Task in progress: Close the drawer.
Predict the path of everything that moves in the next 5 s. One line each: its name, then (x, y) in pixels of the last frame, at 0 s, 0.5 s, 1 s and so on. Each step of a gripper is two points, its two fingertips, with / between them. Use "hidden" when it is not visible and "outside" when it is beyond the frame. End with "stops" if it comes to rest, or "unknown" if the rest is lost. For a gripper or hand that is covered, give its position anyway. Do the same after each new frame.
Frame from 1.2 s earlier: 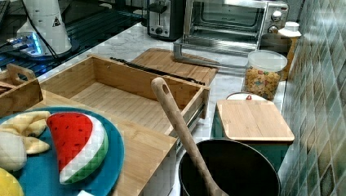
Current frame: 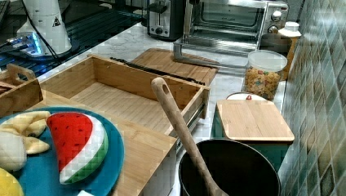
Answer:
wooden drawer with black handle: (129, 99) (129, 99) (129, 99) (128, 99) (128, 100) (111, 115) (93, 131) (83, 142) (76, 151) (74, 154) (74, 154)
black robot gripper: outside outside (180, 48)/(183, 48) (172, 61)/(176, 62) (165, 75)/(168, 76) (153, 86)/(156, 88) (141, 98)/(144, 99) (130, 107)/(134, 109) (121, 115)/(126, 117) (118, 118)/(122, 120) (118, 118)/(122, 120)

